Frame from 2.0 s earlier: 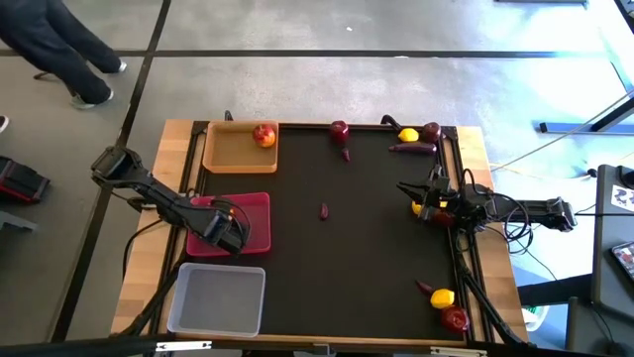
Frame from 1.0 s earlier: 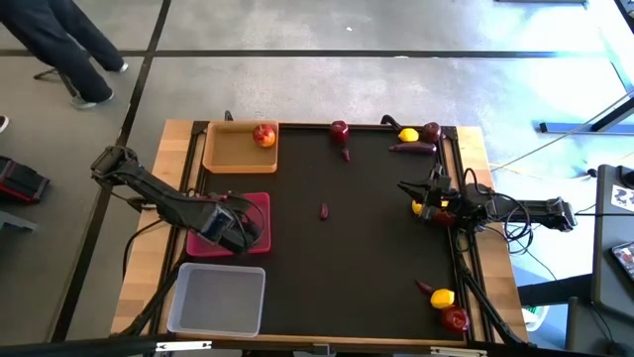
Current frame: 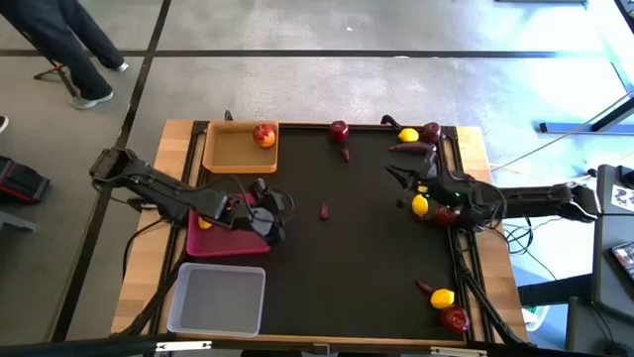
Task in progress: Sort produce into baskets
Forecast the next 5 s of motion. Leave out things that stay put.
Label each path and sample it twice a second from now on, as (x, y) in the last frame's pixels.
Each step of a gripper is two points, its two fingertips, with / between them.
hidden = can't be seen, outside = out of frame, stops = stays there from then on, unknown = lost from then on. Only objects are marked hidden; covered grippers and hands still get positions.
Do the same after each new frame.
dark red apple: (339, 131) (339, 131) (339, 131) (339, 131) (335, 136) (329, 143) (324, 149) (314, 169) (309, 178) stops
left gripper: (275, 199)/(269, 220) (283, 188)/(279, 210) (283, 187)/(280, 208) stops
right gripper: (387, 165)/(384, 169) (371, 142)/(366, 147) (359, 133)/(352, 144) (348, 125)/(338, 140) (340, 128)/(331, 145) (333, 135)/(326, 151) (325, 141)/(321, 157) (314, 161)/(311, 178) (310, 169)/(307, 187) (312, 167)/(309, 188) (315, 165)/(312, 188)

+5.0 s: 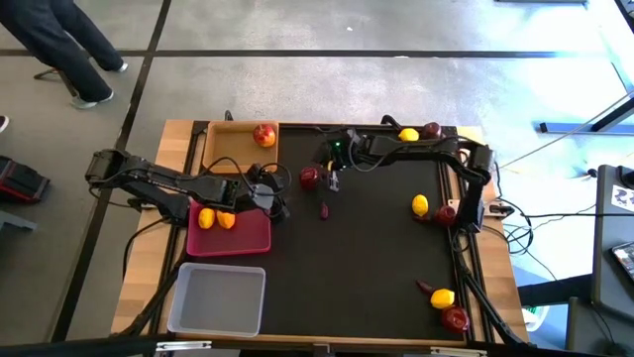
dark red apple: (308, 178) (308, 178) (308, 178) (308, 178) (308, 178) (308, 178) (308, 178) (308, 178) (307, 176) (292, 161) (277, 153)
left gripper: (284, 182)/(281, 203) (296, 173)/(298, 192) (299, 167)/(303, 185) (301, 166)/(304, 185) (305, 166)/(307, 186) (308, 166)/(309, 186) (309, 166)/(308, 187) (309, 169)/(307, 187) (308, 168)/(307, 185) (291, 153)/(292, 170) (276, 145)/(279, 162)
right gripper: (315, 165)/(312, 188) (346, 157)/(341, 179) (360, 158)/(354, 180) stops

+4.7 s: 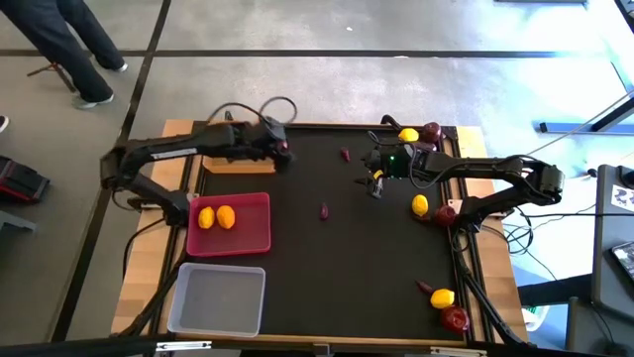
dark red apple: (281, 152) (275, 153) (269, 155) (263, 157) hidden hidden (263, 157) stops
left gripper: (280, 144)/(282, 161) (274, 146)/(276, 162) (267, 147)/(270, 164) (262, 149)/(265, 166) (261, 148)/(265, 166) (260, 145)/(264, 166) (259, 142)/(264, 164) (265, 152)/(270, 173) (272, 162)/(276, 182) (277, 170)/(280, 189) (277, 170)/(280, 189)
right gripper: (361, 159)/(355, 181) (361, 159)/(355, 181) (361, 159)/(355, 181) (361, 159)/(355, 181) (361, 159)/(355, 181) (361, 159)/(354, 181) (360, 158)/(353, 179) (356, 153)/(349, 174) (353, 149)/(345, 168) (349, 146)/(342, 163) (347, 149)/(342, 160)

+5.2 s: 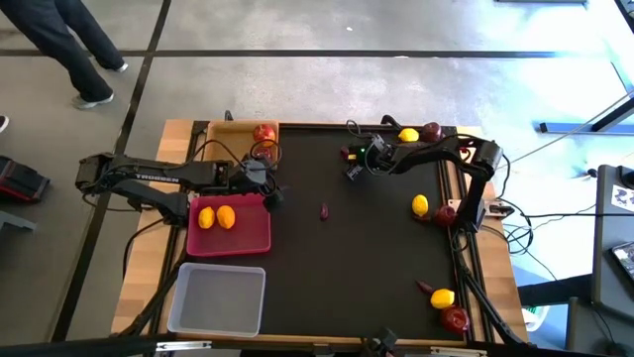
small purple eggplant: (346, 155) (345, 153) (328, 168) (316, 191) (311, 205) (306, 208) (295, 216) (258, 241) hidden hidden hidden
left gripper: (277, 170)/(280, 189) (279, 170)/(283, 189) (293, 174)/(292, 198) (303, 179)/(300, 203) (309, 192)/(305, 211) (307, 203)/(304, 214) (298, 211)/(295, 222) (254, 243)/(246, 251) (214, 276)/(205, 281) (209, 274)/(198, 280) (203, 273)/(190, 280)
right gripper: (347, 150)/(342, 159) (345, 149)/(341, 157) (327, 165)/(324, 172) (317, 188)/(316, 195) (314, 202)/(314, 209) (319, 202)/(318, 212) (333, 200)/(332, 218) (339, 202)/(338, 220) stops

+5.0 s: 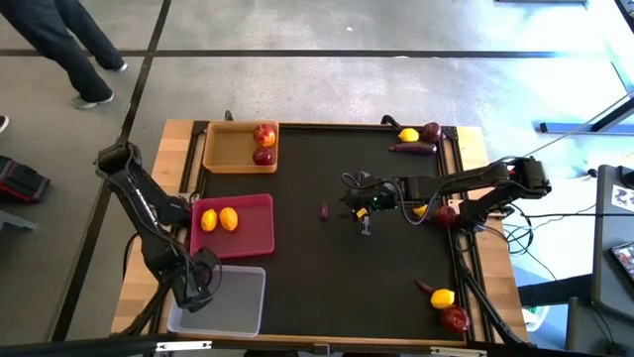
small purple eggplant: (324, 211) (324, 211) (324, 211) (323, 212) (322, 212) (320, 209) (316, 210) (310, 217) (310, 219) (306, 222) (301, 225)
left gripper: (203, 273)/(190, 280) (221, 264)/(202, 275) (238, 251)/(221, 266) (240, 249)/(224, 265) (243, 248)/(227, 263) (259, 236)/(245, 254) (288, 216)/(280, 236) (307, 213)/(302, 231) (308, 209)/(304, 229) (306, 213)/(303, 229) (304, 220)/(303, 230)
right gripper: (339, 200)/(338, 217) (328, 201)/(326, 220) (325, 201)/(322, 220) (323, 204)/(320, 219) (320, 207)/(319, 218) (318, 206)/(317, 214) (313, 207)/(311, 215) (307, 215)/(305, 222) (308, 216)/(306, 225) (311, 215)/(309, 227) (314, 214)/(313, 229)

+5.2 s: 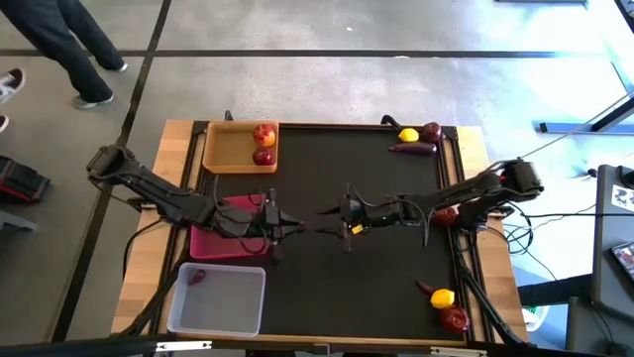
small purple eggplant: (299, 226) (258, 271) hidden hidden hidden hidden hidden (192, 279) stops
left gripper: (303, 222)/(303, 230) (263, 269)/(258, 276) (221, 284)/(213, 290) (203, 280)/(194, 285) (200, 278)/(191, 283) (200, 276)/(187, 282) (217, 268)/(201, 278) (256, 252)/(246, 266) (277, 236)/(272, 249) (291, 222)/(290, 233) (292, 210)/(293, 221)
right gripper: (315, 213)/(314, 230) (329, 215)/(326, 231) (333, 215)/(330, 231) (333, 214)/(330, 231) (332, 213)/(330, 230) (332, 212)/(330, 229) (335, 210)/(333, 227) (351, 196)/(348, 213) (370, 172)/(367, 189) (385, 149)/(381, 167) (394, 137)/(387, 154)

